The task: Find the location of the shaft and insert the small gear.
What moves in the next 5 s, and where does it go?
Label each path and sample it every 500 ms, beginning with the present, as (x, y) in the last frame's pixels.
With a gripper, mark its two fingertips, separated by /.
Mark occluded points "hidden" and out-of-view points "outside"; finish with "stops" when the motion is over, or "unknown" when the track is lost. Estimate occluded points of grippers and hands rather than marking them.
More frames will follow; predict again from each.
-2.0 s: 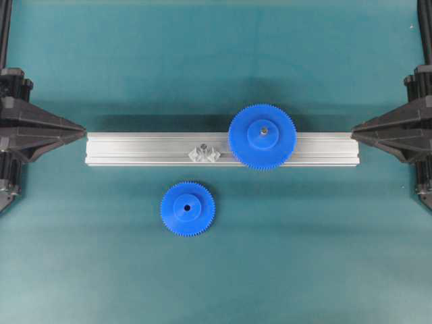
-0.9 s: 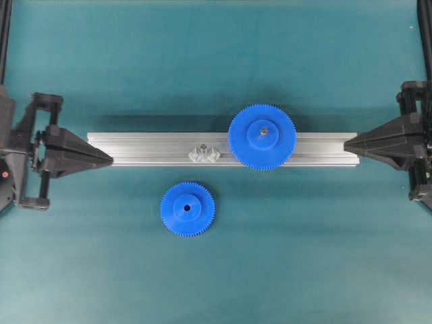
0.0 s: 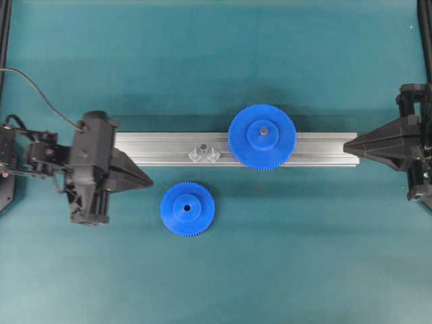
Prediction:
left gripper: (153, 182)/(153, 185) (175, 194)/(175, 197) (181, 192)/(181, 196) (185, 196)/(184, 202) (188, 198)/(186, 207) (188, 196)/(186, 211) (188, 193)/(186, 214) (189, 190)/(185, 220) stops

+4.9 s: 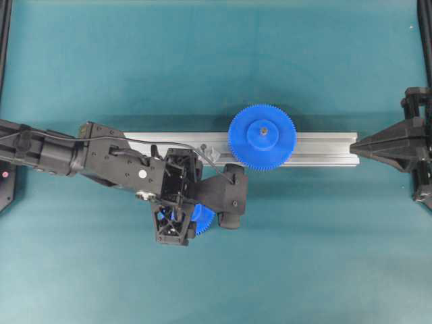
small blue gear: (188, 209) (188, 209) (188, 209) (188, 209) (188, 209) (187, 207) (191, 186) (195, 172) (200, 159) (204, 152) (206, 150)
left gripper: (189, 187)/(186, 221) (189, 192)/(186, 223) (189, 194)/(186, 222) (189, 195)/(186, 221) (189, 196)/(186, 221) (189, 194)/(185, 220) (193, 172)/(189, 199) (198, 158)/(193, 185) (203, 145)/(197, 172) (207, 139)/(201, 166) (209, 136)/(204, 163)

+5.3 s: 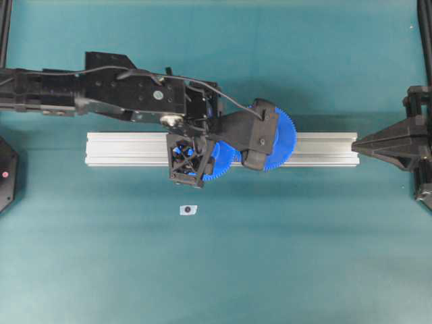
left gripper: (209, 138)/(203, 165) (209, 134)/(203, 161) (207, 133)/(202, 160) (207, 133)/(201, 160) (207, 133)/(202, 160) (207, 132)/(202, 159) (207, 130)/(202, 158) stops

